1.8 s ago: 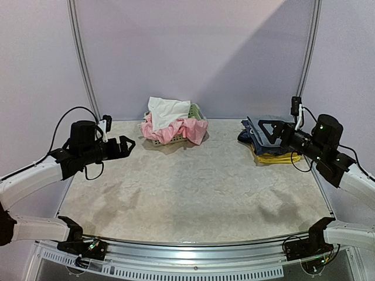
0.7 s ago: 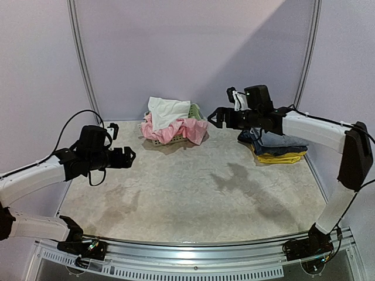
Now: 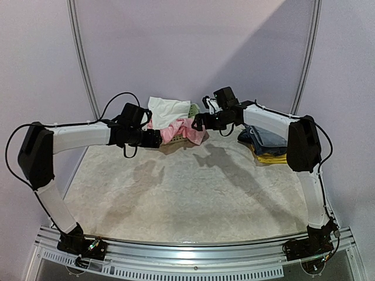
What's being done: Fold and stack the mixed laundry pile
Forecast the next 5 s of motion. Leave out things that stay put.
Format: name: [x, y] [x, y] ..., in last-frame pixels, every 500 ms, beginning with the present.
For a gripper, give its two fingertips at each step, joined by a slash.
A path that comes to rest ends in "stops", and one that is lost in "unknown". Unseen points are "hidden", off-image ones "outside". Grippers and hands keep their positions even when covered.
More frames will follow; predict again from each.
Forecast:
pink patterned shorts: [174, 129] [174, 129] [174, 129] [176, 130] [177, 132] [177, 131] [171, 126] [163, 121] [162, 141] [168, 155] [181, 171]
robot's left gripper: [145, 140]/[162, 141] [156, 141]/[170, 142] [162, 141]/[165, 142] [163, 140]/[163, 140] [161, 125]/[161, 125] [162, 111]/[162, 111] [159, 94]/[159, 94] [152, 80]/[152, 80] [147, 89]/[147, 89] [157, 97]/[157, 97] [172, 132]/[172, 132]
robot's right gripper: [192, 126]/[209, 126] [200, 147]/[217, 145] [204, 139]/[221, 138] [206, 141]/[223, 139] [208, 140]/[225, 139] [210, 140]/[227, 139] [212, 138]/[230, 137] [216, 132]/[234, 132] [225, 132]/[243, 132] [231, 129]/[249, 130] [231, 135]/[249, 135]

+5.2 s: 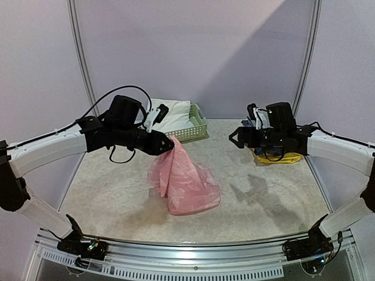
pink patterned shorts: [185, 182] [183, 189] [183, 189] [183, 190] [185, 191] [185, 187] [180, 167] [182, 154] [189, 186] [190, 190] [189, 191]
robot's left gripper: [170, 145]/[174, 146] [145, 138]/[166, 144] [152, 155]/[169, 159] [163, 168]/[177, 170] [177, 170]/[177, 170] [173, 162]/[174, 162] [165, 130]/[165, 130] [159, 114]/[165, 117] [150, 152]/[169, 161] [148, 158]/[166, 167] [157, 156]/[173, 165]
robot's right gripper: [230, 137]/[248, 137] [220, 148]/[237, 148] [206, 153]/[220, 154] [201, 163]/[213, 164] [200, 166]/[205, 167] [203, 156]/[203, 156] [203, 122]/[203, 122] [217, 110]/[217, 110] [227, 155]/[228, 155] [229, 161]/[229, 161] [232, 172]/[232, 172]

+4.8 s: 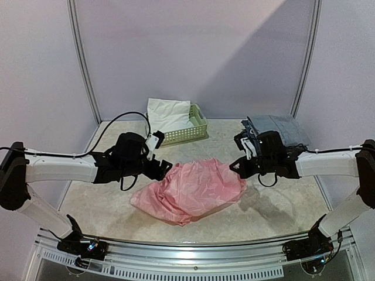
pink patterned shorts: [190, 191] [188, 192] [188, 192] [188, 192] [188, 193] [188, 193] [189, 192] [185, 186] [172, 180] [164, 179] [173, 185]
robot's left gripper: [155, 156]/[171, 166] [158, 155]/[172, 163] [148, 161]/[162, 166] [148, 162]/[161, 166] [156, 165]/[167, 168] [166, 173]/[174, 175] [172, 173]/[172, 173] [162, 153]/[162, 153] [149, 112]/[149, 112] [206, 167]/[207, 167] [220, 192]/[228, 206]
robot's right gripper: [230, 167]/[230, 167] [234, 180]/[234, 180] [238, 185]/[238, 185] [239, 184]/[241, 184] [241, 176]/[248, 175] [241, 176]/[249, 175] [239, 175]/[248, 174] [238, 168]/[247, 167] [250, 139]/[260, 139] [277, 142]/[286, 144] [276, 148]/[286, 150]

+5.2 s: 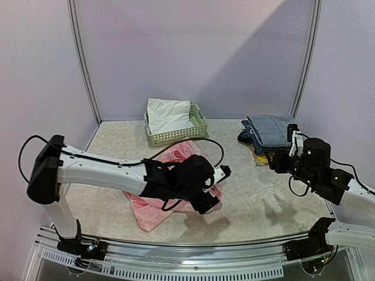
robot's left gripper: [205, 183]/[217, 201] [163, 169]/[177, 178] [170, 187]/[170, 187] [168, 192]/[168, 192] [167, 194]/[167, 194] [166, 197]/[166, 197] stops
robot's right gripper: [265, 151]/[276, 152] [220, 154]/[232, 152] [197, 179]/[211, 172] [194, 180]/[206, 173] [194, 180]/[204, 174] [194, 180]/[206, 173] [192, 176]/[203, 169] [185, 169]/[193, 165] [198, 166]/[198, 166] [218, 155]/[218, 154] [220, 159]/[228, 155]

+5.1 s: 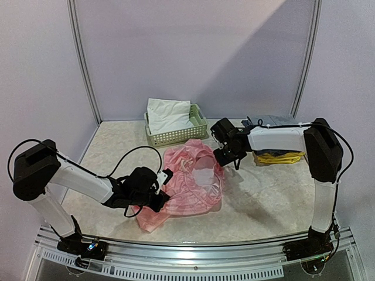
pink patterned shorts: [179, 185] [180, 185] [181, 185] [182, 185] [182, 184] [183, 183] [184, 183] [185, 182] [185, 181] [183, 180] [186, 176]
robot's left gripper: [168, 198]/[168, 198] [170, 198]/[170, 198] [171, 197]/[171, 197] [171, 197]/[171, 197] [172, 197]/[172, 197] [174, 197]/[174, 197] [175, 196]/[175, 196] [176, 196]/[176, 196] [175, 196]/[175, 196] [159, 192]/[168, 198] [136, 189]/[152, 198]
robot's right gripper: [220, 159]/[229, 155] [207, 159]/[218, 154] [193, 182]/[201, 180] [188, 186]/[196, 186] [185, 181]/[191, 181] [182, 180]/[187, 181] [188, 184]/[196, 183] [187, 181]/[195, 182] [189, 181]/[189, 181] [197, 160]/[197, 160] [211, 140]/[211, 140]

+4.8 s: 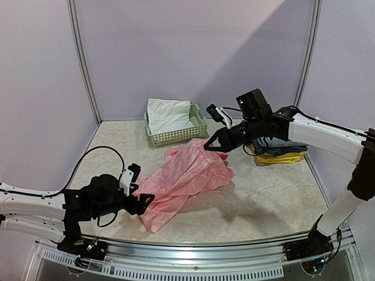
pink patterned shorts: [182, 180] [196, 169] [207, 165] [213, 166] [209, 155] [204, 140] [195, 129] [175, 104] [139, 108] [186, 181] [192, 183]
robot's left gripper: [139, 187]/[154, 197] [137, 191]/[152, 200] [132, 189]/[145, 194] [146, 189]/[158, 195] [161, 179]/[161, 179] [126, 121]/[126, 121] [100, 104]/[100, 104] [61, 57]/[61, 57] [20, 35]/[20, 35] [134, 113]/[134, 113] [138, 122]/[138, 122]
robot's right gripper: [205, 147]/[206, 147] [221, 121]/[221, 121] [237, 112]/[237, 112] [241, 115]/[241, 115] [243, 114]/[244, 114] [249, 90]/[250, 90] [256, 79]/[256, 79] [262, 43]/[262, 43] [228, 34]/[228, 34] [245, 144]/[245, 144] [241, 140]/[242, 140]

